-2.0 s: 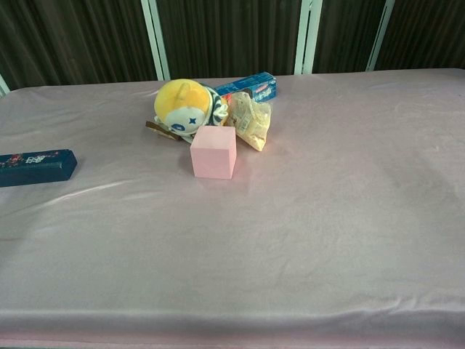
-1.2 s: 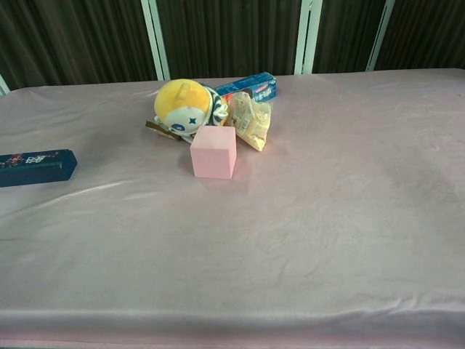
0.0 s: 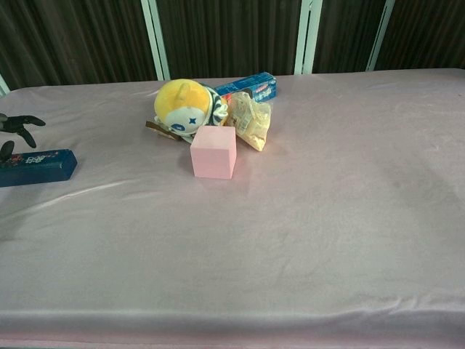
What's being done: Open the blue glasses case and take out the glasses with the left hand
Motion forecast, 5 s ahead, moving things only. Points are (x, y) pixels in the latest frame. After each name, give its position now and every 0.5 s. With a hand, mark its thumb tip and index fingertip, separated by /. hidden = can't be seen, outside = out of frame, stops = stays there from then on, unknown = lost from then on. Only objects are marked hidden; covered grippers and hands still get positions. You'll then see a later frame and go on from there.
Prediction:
blue glasses case: (31, 168) (30, 168) (34, 177) (44, 185) (57, 184) stops
left robot hand: (11, 142)/(34, 146) (0, 160)/(17, 155) (0, 174)/(12, 169) (0, 193)/(18, 193) (2, 201)/(37, 206) (55, 186)/(84, 183) (47, 173)/(80, 155) (28, 178)/(68, 121) (44, 196)/(86, 139) (57, 200)/(97, 151) (57, 205)/(96, 165)

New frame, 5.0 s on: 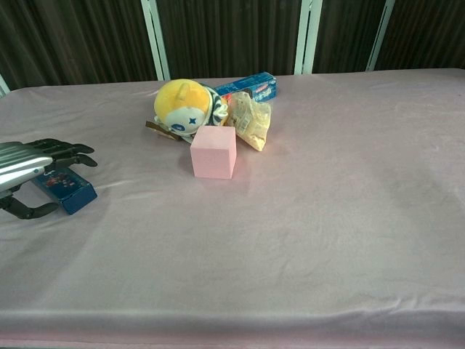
left robot hand: (57, 205)/(96, 165) (57, 204)/(93, 173) (60, 204)/(90, 180) (60, 203)/(88, 184) (61, 201)/(89, 182) (62, 197)/(91, 181) (63, 194)/(90, 182) (61, 191)/(88, 178) (61, 185)/(87, 175) (60, 170)/(83, 173) (60, 168)/(86, 157)

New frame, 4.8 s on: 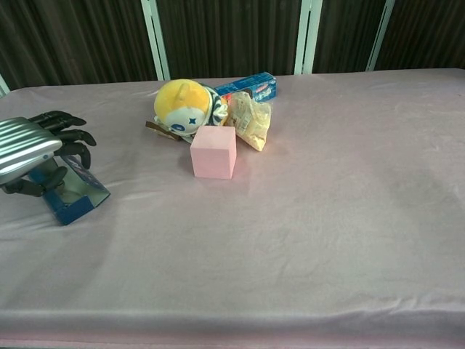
blue glasses case: (65, 188) (67, 188) (68, 187) (70, 185) (75, 184) (72, 182) (58, 183) (42, 191) (25, 215) (21, 243) (27, 256)
thin-framed glasses: (60, 190) (60, 190) (60, 190) (60, 190) (60, 190) (57, 188) (48, 192) hidden hidden (36, 230) (36, 233)
left robot hand: (65, 169)/(86, 167) (53, 167)/(86, 141) (25, 181)/(62, 169) (28, 172)/(62, 163) (16, 174)/(49, 167) (5, 174)/(36, 169) (0, 185)/(12, 180) (0, 211)/(0, 204) (0, 248)/(10, 238) (24, 245)/(59, 237) (38, 220)/(65, 226)

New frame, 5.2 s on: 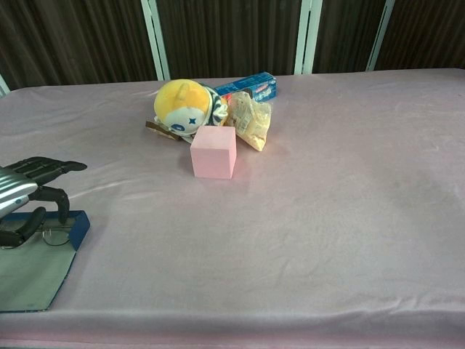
blue glasses case: (31, 259) (31, 260) (31, 260) (31, 260) (31, 260) (31, 260) (31, 260) (36, 237) (47, 219) (50, 201) (54, 194)
thin-framed glasses: (36, 234) (36, 234) (36, 234) (36, 234) (36, 234) (37, 234) (38, 233) (44, 213) (56, 198) (48, 237) (49, 246)
left robot hand: (42, 209)/(62, 222) (18, 201)/(54, 180) (12, 228)/(42, 200) (20, 223)/(45, 205) (21, 223)/(43, 208) (22, 222)/(40, 211) (24, 221)/(40, 210) (31, 199)/(45, 188) (44, 183)/(56, 172) (45, 167)/(57, 155) (49, 160)/(59, 148)

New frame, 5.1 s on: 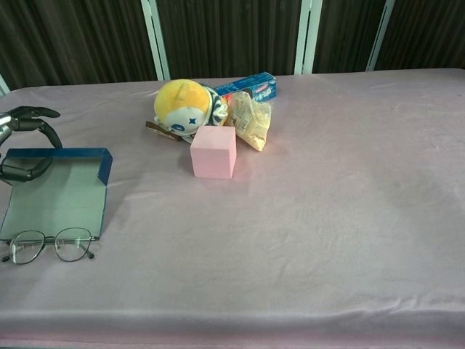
thin-framed glasses: (50, 246) (50, 246) (50, 246) (50, 246) (50, 246) (50, 246) (52, 247) (57, 244) (81, 229) (130, 213) (174, 208)
left robot hand: (50, 159)/(60, 148) (54, 167)/(69, 145) (43, 167)/(66, 130) (26, 217)/(57, 185) (40, 236)/(67, 209) (47, 244)/(65, 227) (52, 245)/(62, 237) (55, 240)/(59, 236) (75, 224)/(79, 220) (121, 206)/(125, 203) (168, 201)/(172, 199)

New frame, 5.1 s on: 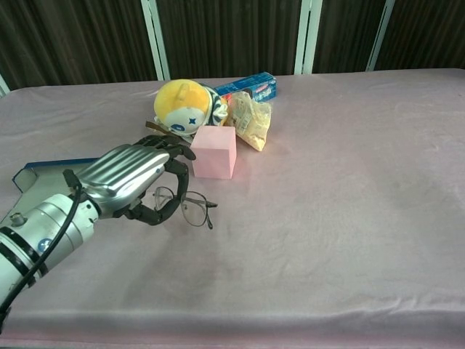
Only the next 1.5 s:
thin-framed glasses: (183, 207) (197, 227) stops
left robot hand: (177, 200)/(181, 198) (183, 206)/(202, 188) (96, 197)/(125, 135) outside

